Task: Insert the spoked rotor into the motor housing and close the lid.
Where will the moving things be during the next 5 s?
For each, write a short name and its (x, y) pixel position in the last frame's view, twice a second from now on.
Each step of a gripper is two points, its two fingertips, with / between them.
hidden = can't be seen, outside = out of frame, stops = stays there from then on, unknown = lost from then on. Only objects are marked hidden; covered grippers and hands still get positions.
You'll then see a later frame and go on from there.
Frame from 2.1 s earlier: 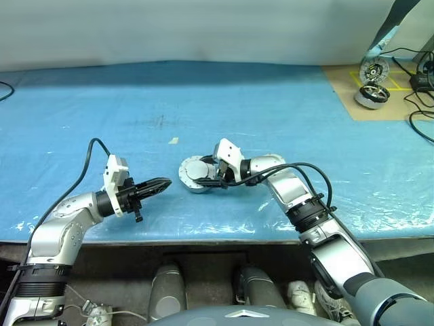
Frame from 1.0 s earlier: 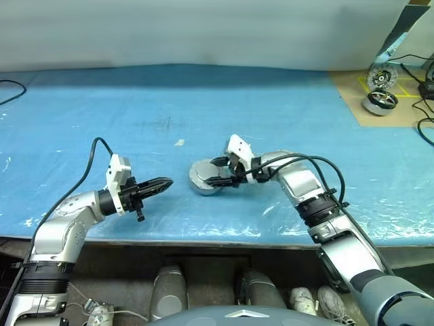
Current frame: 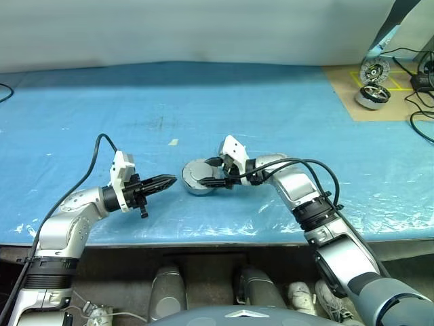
round silver lid: (199, 174) (199, 174) (199, 173) (202, 175) (205, 177) (207, 177) (207, 177) (208, 177) (207, 177) (205, 175) (198, 172)
silver motor housing: (199, 179) (199, 179) (199, 179) (202, 180) (205, 182) (207, 182) (207, 183) (208, 183) (207, 183) (204, 181) (198, 177)
left gripper: (176, 177)/(176, 179) (175, 178)/(175, 180) (174, 179)/(174, 181) (185, 176)/(185, 178) (199, 173)/(199, 175) (201, 173)/(201, 175) (203, 173)/(203, 175) (203, 174)/(203, 176) (199, 175)/(198, 178) (197, 174)/(195, 178) (197, 173)/(195, 178)
right gripper: (197, 181)/(204, 162) (197, 181)/(203, 161) (196, 181)/(202, 161) (199, 184)/(204, 162) (201, 187)/(207, 164) (202, 186)/(209, 163) (203, 185)/(212, 162) (228, 159)/(232, 158) (215, 179)/(220, 181) (208, 181)/(213, 184) (206, 178)/(210, 182)

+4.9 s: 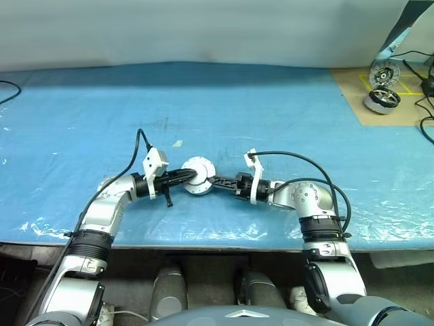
round silver lid: (199, 173) (195, 171) (205, 158) (205, 130) (200, 121) (198, 123) (197, 126) (196, 123) (171, 121) (155, 127) (153, 136)
silver motor housing: (199, 178) (196, 175) (205, 162) (206, 134) (201, 126) (199, 128) (198, 130) (197, 126) (172, 124) (155, 130) (154, 139)
left gripper: (197, 173)/(195, 177) (197, 175)/(195, 179) (177, 151)/(176, 154) (164, 138)/(165, 142) (174, 131)/(179, 140) (188, 124)/(190, 135) (201, 120)/(199, 132) (200, 117)/(197, 128) (175, 114)/(174, 126) (159, 120)/(158, 131) (158, 125)/(156, 137)
right gripper: (207, 179)/(211, 182) (205, 176)/(209, 180) (215, 162)/(218, 169) (216, 136)/(218, 144) (213, 128)/(216, 137) (211, 130)/(215, 138) (212, 131)/(215, 139) (211, 126)/(214, 134) (214, 130)/(217, 135) (219, 137)/(220, 140) (224, 139)/(226, 143)

